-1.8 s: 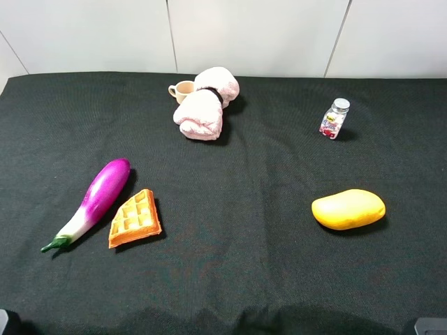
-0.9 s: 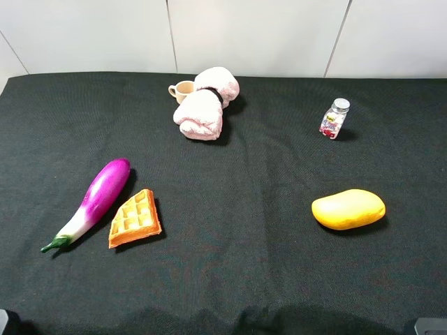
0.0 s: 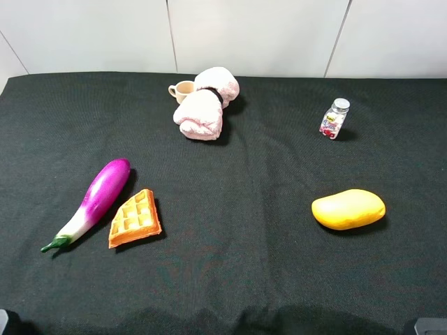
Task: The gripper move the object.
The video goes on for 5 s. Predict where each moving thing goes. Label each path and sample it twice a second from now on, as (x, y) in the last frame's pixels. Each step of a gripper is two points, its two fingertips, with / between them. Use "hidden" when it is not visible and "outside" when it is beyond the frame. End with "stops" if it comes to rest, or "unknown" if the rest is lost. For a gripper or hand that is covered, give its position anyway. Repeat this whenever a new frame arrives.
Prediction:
black robot gripper: outside outside outside outside (421, 98)/(446, 102) (407, 89)/(446, 93) (389, 77)/(446, 80) (349, 75)/(406, 79) (337, 81)/(391, 85) (329, 94)/(380, 97) (322, 98)/(371, 100)

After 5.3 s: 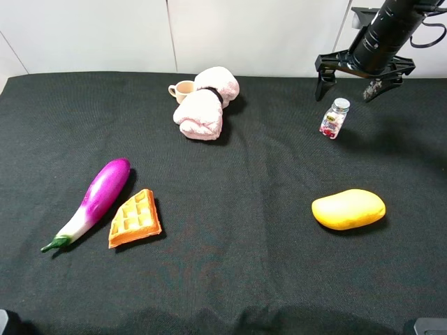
black robot gripper: (318, 100)/(366, 101) (315, 111)/(362, 112) (312, 115)/(358, 116) (309, 125)/(353, 125) (309, 126)/(354, 126) (310, 127)/(354, 126) (309, 133)/(352, 133) (309, 134)/(351, 133) (310, 134)/(350, 133) (315, 135)/(345, 134) (317, 135)/(343, 134)

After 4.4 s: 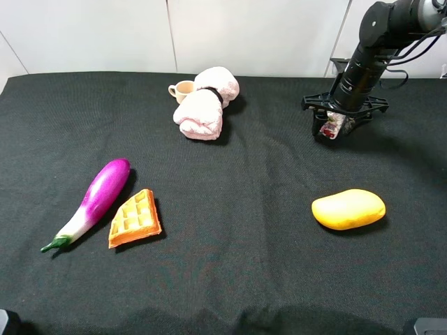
small candy jar with silver lid: (335, 119) (334, 120) (334, 121) (337, 116) (352, 94) (378, 73) (401, 81) (423, 88) (433, 122) (439, 162) (426, 177)
black robot gripper: (314, 135)/(346, 134) (316, 135)/(343, 134) (318, 135)/(341, 135) (322, 131)/(344, 130) (333, 110)/(357, 111) (356, 90)/(383, 90) (375, 97)/(405, 98) (394, 105)/(428, 106) (404, 139)/(438, 138) (412, 179)/(444, 176) (400, 194)/(431, 190)

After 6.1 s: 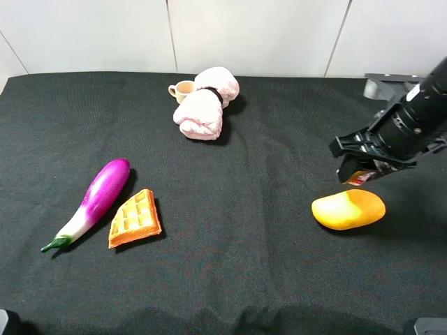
small candy jar with silver lid: (366, 166) (335, 172) (325, 170) (317, 174) (315, 174) (313, 175) (311, 178) (310, 178) (308, 178) stops
black robot gripper: (342, 182)/(367, 179) (313, 189)/(337, 185) (305, 188)/(328, 184) (299, 191)/(321, 187) (297, 191)/(319, 187) (296, 193)/(317, 188) (295, 195)/(316, 191) (293, 195)/(317, 190) (292, 195)/(318, 189) (283, 196)/(322, 187) (279, 193)/(326, 184)

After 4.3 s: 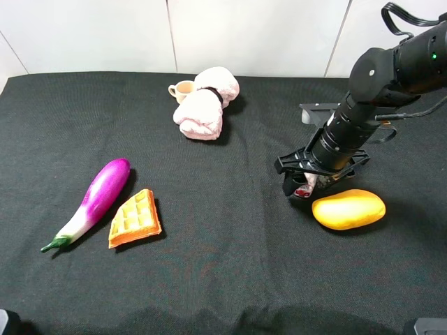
black robot gripper: (286, 195)/(321, 188) (280, 197)/(325, 187) (279, 187)/(327, 179) (313, 152)/(370, 142) (347, 118)/(413, 105) outside outside outside outside outside outside

